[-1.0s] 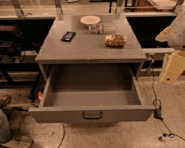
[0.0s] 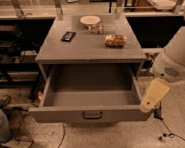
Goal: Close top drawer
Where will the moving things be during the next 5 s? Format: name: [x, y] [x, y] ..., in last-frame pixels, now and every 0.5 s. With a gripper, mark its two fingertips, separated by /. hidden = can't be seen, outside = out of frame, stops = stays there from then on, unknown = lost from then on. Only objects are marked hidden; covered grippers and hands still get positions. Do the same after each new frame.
grey drawer with black handle: [92, 95] [92, 95] [92, 95] [92, 95] [92, 95] [92, 95] [92, 93] [92, 91] [92, 90] [92, 84] [92, 81]
robot gripper with yellow fingers: [144, 110]/[151, 71] [127, 123]/[135, 101] [122, 128]/[128, 113] [124, 130]/[127, 117] [125, 132]/[128, 121] [128, 128]/[129, 121] [123, 121]/[124, 115] [120, 115]/[120, 110] [119, 112]/[120, 108] [114, 102]/[115, 98] [110, 95]/[112, 92]

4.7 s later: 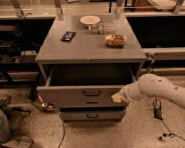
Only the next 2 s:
grey drawer with black handle: [92, 82] [92, 81] [91, 79] [91, 78] [91, 77]
robot gripper with yellow fingers: [113, 99]/[114, 95] [109, 94]/[110, 90] [105, 89]/[107, 86] [103, 85]/[105, 83] [105, 85]/[106, 82]

